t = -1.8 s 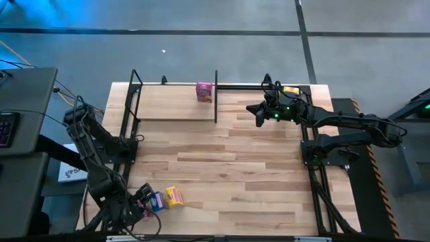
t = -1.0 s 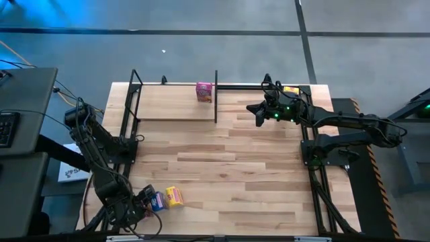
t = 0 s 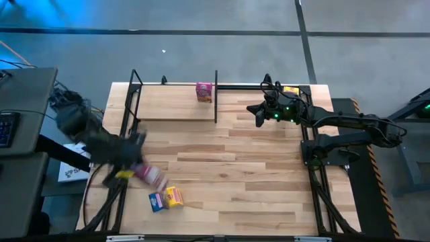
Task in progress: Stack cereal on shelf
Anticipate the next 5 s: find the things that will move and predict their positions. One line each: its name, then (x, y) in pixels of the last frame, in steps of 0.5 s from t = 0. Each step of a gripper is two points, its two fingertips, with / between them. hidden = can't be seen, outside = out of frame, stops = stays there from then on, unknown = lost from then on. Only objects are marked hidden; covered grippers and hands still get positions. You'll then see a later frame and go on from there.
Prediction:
pink cereal box: (150, 175) (169, 148) (189, 121) (204, 100) stops
robot's left gripper: (149, 168)/(145, 177) (190, 109)/(188, 117) (202, 98)/(201, 105) (205, 93)/(204, 100) (206, 95)/(205, 102) (203, 95)/(203, 102) (204, 95)/(204, 103) (205, 94)/(204, 104) (207, 88)/(207, 98) (206, 74)/(208, 84) (183, 65)/(186, 74)
robot's right gripper: (246, 107)/(246, 107) (247, 106)/(247, 106) (248, 103)/(248, 103) (249, 103)/(249, 103) (249, 104)/(249, 104) (249, 104)/(249, 104) (249, 104)/(249, 104) (249, 104)/(249, 104) (249, 104)/(249, 104) (248, 101)/(248, 101) (244, 100)/(248, 95)

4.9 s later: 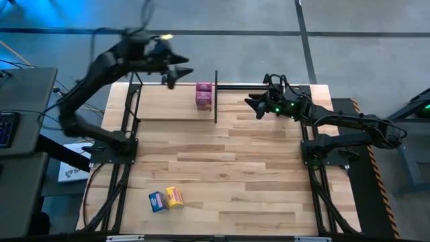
blue cereal box: (158, 201) (158, 201) (158, 201) (158, 201) (158, 201) (158, 201) (158, 201) (158, 201) (158, 201) (156, 191) (153, 146)
robot's left gripper: (189, 61)/(193, 70) (177, 85)/(179, 95) (174, 125)/(169, 137) (156, 190)/(144, 198) (162, 205)/(151, 212) (161, 204)/(150, 210) (161, 203)/(150, 208) (163, 201)/(152, 206) (164, 201)/(153, 207) (157, 200)/(151, 204) (152, 141)/(150, 148)
robot's right gripper: (245, 99)/(248, 95) (244, 100)/(245, 93) (243, 101)/(244, 94) (241, 103)/(244, 97) (240, 109)/(244, 103) stops

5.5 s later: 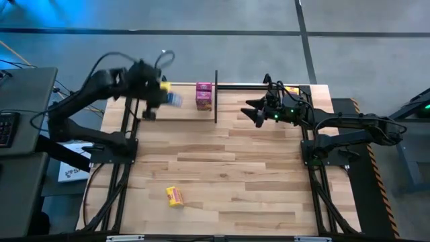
blue cereal box: (170, 99) (179, 86) (178, 88) stops
robot's left gripper: (168, 94)/(167, 101) (179, 82)/(179, 87) (177, 83)/(177, 88) (180, 87)/(180, 92) (179, 86)/(179, 93) (180, 80)/(181, 88) (188, 71)/(190, 79) (197, 60)/(200, 66) (196, 69)/(196, 76) (198, 75)/(197, 82) (198, 75)/(198, 82)
robot's right gripper: (241, 109)/(245, 102) (241, 107)/(245, 103) (241, 111)/(246, 106) (242, 114)/(248, 109) (242, 114)/(248, 109) (242, 114)/(248, 109) (242, 109)/(248, 104) (269, 90)/(280, 85) (284, 101)/(292, 93) (285, 107)/(291, 97) (285, 110)/(290, 101)

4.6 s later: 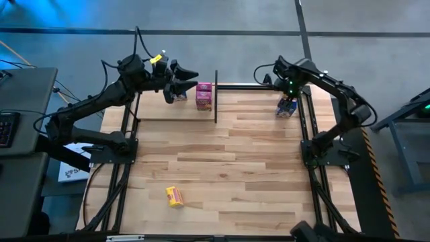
blue cereal box: (286, 108) (286, 108) (286, 108) (277, 119) (239, 129) (230, 134) (227, 136) (228, 139) (225, 138) (226, 137) (225, 133)
robot's left gripper: (198, 75)/(198, 82) (198, 75)/(198, 82) (198, 75)/(198, 82) (193, 73)/(192, 81) (190, 73)/(188, 81) (202, 109)/(199, 119) (216, 134)/(214, 145) (217, 134)/(216, 145) (217, 130)/(216, 142) (220, 136)/(217, 147) (225, 133)/(223, 142)
robot's right gripper: (286, 107)/(292, 97) (285, 110)/(290, 101) (285, 110)/(288, 104) (279, 120)/(281, 115) (244, 128)/(246, 123) (233, 131)/(234, 125) (225, 133)/(226, 127) (225, 135)/(226, 130) (222, 132)/(222, 128) (222, 131)/(222, 127) (221, 128)/(221, 124)

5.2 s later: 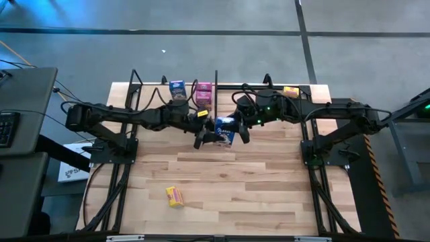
blue cereal box: (224, 132) (218, 125) (200, 117) (177, 111) (172, 106) (176, 104) stops
robot's left gripper: (224, 131)/(224, 138) (223, 132)/(223, 137) (197, 113)/(199, 118) (175, 114)/(179, 118) (172, 108)/(176, 113) (174, 104)/(178, 109) (178, 104)/(182, 109) (177, 105)/(182, 111) (176, 103)/(182, 110) (171, 106)/(177, 112) (169, 117)/(173, 123)
robot's right gripper: (221, 128)/(222, 124) (225, 123)/(226, 117) (243, 112)/(246, 104) (238, 112)/(242, 103) (239, 105)/(244, 98) stops

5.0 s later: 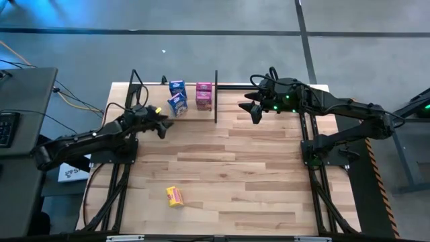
robot's left gripper: (169, 117)/(173, 123) (173, 116)/(173, 116) (175, 114)/(175, 114) (176, 112)/(176, 112) (173, 108)/(173, 108) (178, 115)/(178, 115) (175, 130)/(174, 133) (174, 165)/(162, 178) (177, 196)/(162, 206) (179, 194)/(164, 202) (183, 194)/(169, 202)
robot's right gripper: (239, 104)/(244, 96) (239, 104)/(244, 96) (239, 103)/(245, 95) (239, 103)/(245, 95) (239, 103)/(245, 95) (239, 103)/(245, 95) (239, 103)/(245, 96) (239, 105)/(244, 97) (241, 109)/(245, 101) stops

